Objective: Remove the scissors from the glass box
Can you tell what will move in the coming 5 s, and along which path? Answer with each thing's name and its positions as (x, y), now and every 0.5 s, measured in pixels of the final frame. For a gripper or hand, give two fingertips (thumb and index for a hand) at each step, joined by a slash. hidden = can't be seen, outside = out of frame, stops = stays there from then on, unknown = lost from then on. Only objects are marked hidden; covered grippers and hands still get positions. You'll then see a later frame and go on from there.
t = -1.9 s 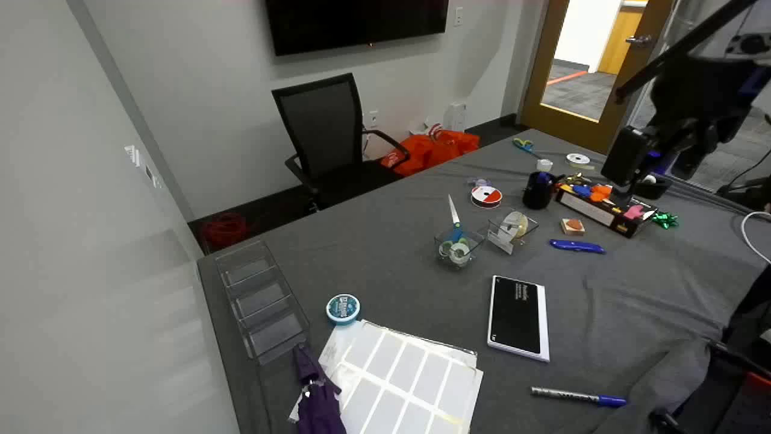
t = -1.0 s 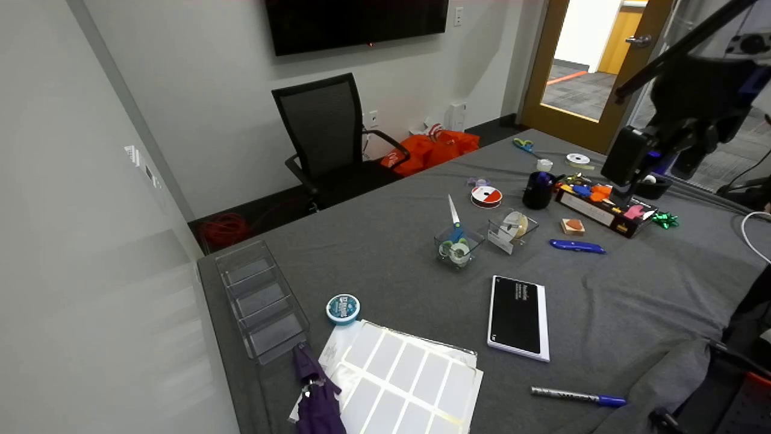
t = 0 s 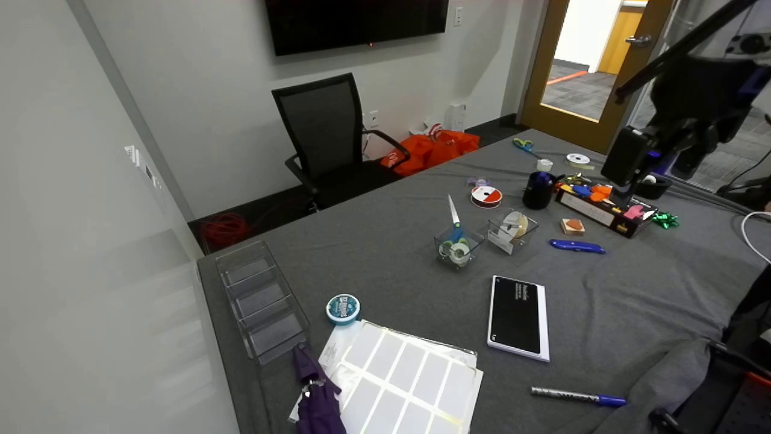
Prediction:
black robot gripper: (618, 194)/(678, 180) (618, 194)/(678, 180) (618, 194)/(678, 180) (570, 186)/(629, 171) (520, 177)/(574, 166) (471, 168)/(519, 162) (461, 165)/(508, 159) (450, 164)/(495, 163) (427, 168)/(469, 172) (418, 174)/(456, 179) (419, 182)/(455, 185)
human hand: outside outside outside (761, 148)/(757, 162) (750, 149)/(749, 162) (738, 149)/(740, 163) outside outside outside outside outside

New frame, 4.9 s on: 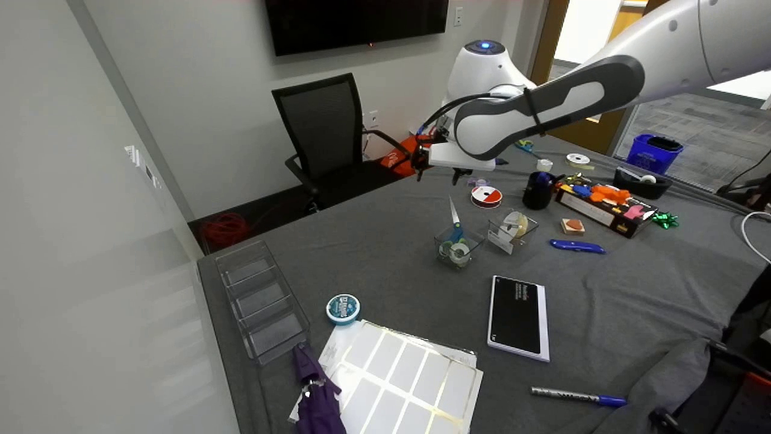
scissors with blue and green handles: (455, 236) (455, 236) (455, 236) (455, 236) (455, 236) (455, 236) (455, 236) (454, 236) (451, 233) (445, 226) (442, 216)
small white tape roll: (459, 253) (459, 253) (459, 253) (459, 253) (459, 253) (459, 253) (459, 253) (454, 252) (449, 250) (442, 244) (437, 241)
black robot gripper: (418, 181)/(454, 184) (424, 190)/(459, 191) (430, 195)/(465, 193) (433, 194)/(468, 192) (436, 204)/(470, 201) (439, 217)/(472, 214) (446, 222)/(468, 220) (451, 223)/(462, 222) (451, 219)/(459, 218) (445, 210)/(452, 209) (441, 199)/(448, 198)

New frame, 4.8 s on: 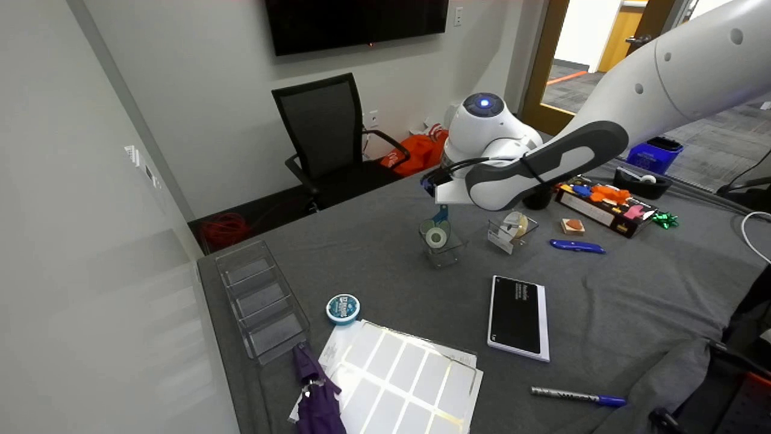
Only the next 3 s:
scissors with blue and green handles: (441, 221) (443, 210) (445, 199) (475, 222) (509, 251) (516, 278) (519, 305)
small white tape roll: (436, 237) (439, 245) (443, 253) stops
black robot gripper: (440, 204)/(447, 203) (443, 192)/(450, 191) (447, 181)/(454, 180) (473, 205)/(480, 204) (502, 235)/(509, 232) (509, 262)/(516, 259) (513, 288)/(520, 286)

